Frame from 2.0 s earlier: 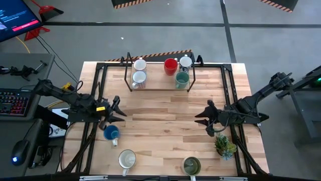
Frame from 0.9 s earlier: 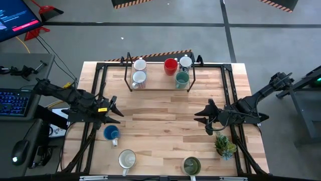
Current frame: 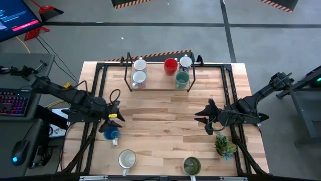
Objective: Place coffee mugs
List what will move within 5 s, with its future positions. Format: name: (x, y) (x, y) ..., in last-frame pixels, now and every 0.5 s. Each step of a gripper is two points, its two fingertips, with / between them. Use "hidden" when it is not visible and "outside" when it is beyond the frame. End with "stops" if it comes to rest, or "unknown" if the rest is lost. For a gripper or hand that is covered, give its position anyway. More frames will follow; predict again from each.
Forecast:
white mug with blue interior: (112, 134) (112, 134) (112, 134) (112, 134) (112, 134) (116, 131) (128, 122) (139, 114) (149, 91) (154, 81) (155, 81)
robot's left gripper: (125, 121)/(122, 127) (117, 123)/(115, 129) (111, 122)/(111, 128) (115, 124)/(115, 130) (115, 125)/(115, 130) (114, 129)/(114, 129) (119, 122)/(119, 122) (137, 105)/(137, 105) (147, 81)/(147, 81) (154, 72)/(154, 72) (155, 74)/(155, 74)

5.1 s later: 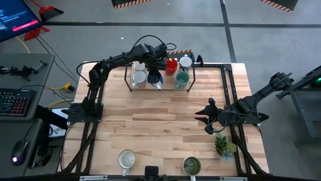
robot's left gripper: (156, 74)/(156, 74) (158, 72)/(158, 72) (156, 73)/(156, 73) (155, 72)/(155, 72) (155, 73)/(155, 73) (155, 72)/(155, 73) (155, 70)/(156, 74) (154, 62)/(155, 67) (140, 62)/(140, 68) (120, 81)/(121, 86) (121, 96)/(122, 102)
robot's right gripper: (195, 118)/(195, 115) (195, 118)/(195, 115) (195, 119)/(195, 115) (195, 119)/(195, 115) (195, 119)/(195, 115) (195, 119)/(195, 115) (195, 120)/(195, 117) (195, 119)/(195, 116) (189, 114)/(190, 110) (184, 101)/(185, 97) (178, 83)/(179, 80)

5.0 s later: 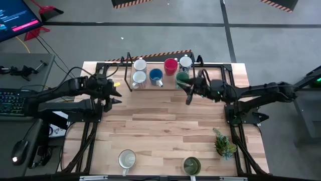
white mug with blue interior: (156, 77) (156, 77) (156, 77) hidden hidden hidden hidden hidden hidden (155, 70) (155, 70)
robot's left gripper: (121, 96)/(122, 102) (133, 107)/(132, 112) (140, 107)/(138, 113) (143, 111)/(142, 116) stops
robot's right gripper: (178, 83)/(179, 80) (157, 74)/(158, 71) (151, 67)/(152, 65) (152, 76)/(152, 74) (153, 88)/(154, 86) (155, 90)/(156, 87) (156, 90)/(156, 88) (156, 86)/(156, 84) (156, 81)/(156, 79) (156, 78)/(156, 76) (154, 82)/(155, 80)

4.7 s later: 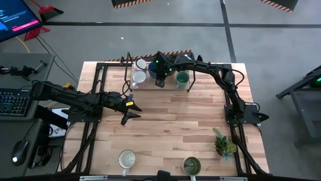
robot's left gripper: (142, 112)/(141, 117) (142, 112)/(141, 117) (142, 112)/(141, 117) (142, 112)/(141, 117) (142, 112)/(141, 117) (142, 112)/(141, 117) (142, 112)/(141, 117) (142, 112)/(141, 117) (142, 112)/(141, 117) (142, 112)/(141, 117) (135, 116)/(134, 121)
robot's right gripper: (156, 78)/(157, 76) (153, 82)/(154, 80) (153, 78)/(153, 78) (154, 76)/(154, 76) (155, 74)/(155, 74) (156, 73)/(156, 73) (156, 72)/(156, 72) (156, 72)/(156, 72) (156, 84)/(156, 84) (172, 109)/(172, 109) (196, 107)/(196, 107)

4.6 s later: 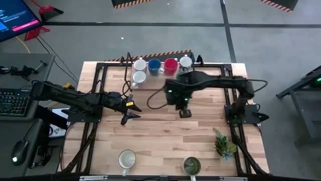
white mug with olive green interior: (191, 166) (191, 166) (191, 166) (191, 166) (191, 166) (191, 166) (191, 166) (191, 166) (184, 156) (170, 133) (164, 107)
robot's left gripper: (142, 112)/(141, 117) (130, 113)/(130, 118) (124, 117)/(124, 122) (140, 127)/(137, 133) (135, 133)/(133, 140) (133, 139)/(132, 145) (134, 140)/(132, 147) (134, 140)/(132, 146) (135, 138)/(134, 144) (133, 134)/(131, 140) (123, 110)/(122, 117)
robot's right gripper: (176, 110)/(176, 110) (200, 107)/(200, 107) (194, 122)/(194, 122) (186, 130)/(186, 130) (192, 139)/(191, 137) (193, 153)/(193, 147) (193, 162)/(193, 157) (191, 162)/(192, 157) (185, 148)/(185, 148) (169, 123)/(169, 123) (162, 95)/(162, 95)

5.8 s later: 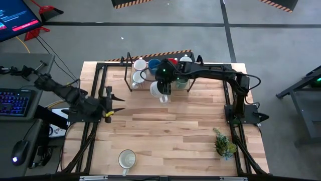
white mug with olive green interior: (160, 90) (162, 90) (164, 89) (164, 84) stops
robot's left gripper: (125, 101)/(125, 108) (128, 103)/(127, 109) (132, 99)/(132, 104) stops
robot's right gripper: (158, 81)/(158, 81) (160, 81)/(160, 81) (163, 81)/(163, 81) (162, 74)/(162, 74) (163, 77)/(163, 77) (163, 76)/(163, 76) (163, 76)/(163, 76) (165, 77)/(165, 77) stops

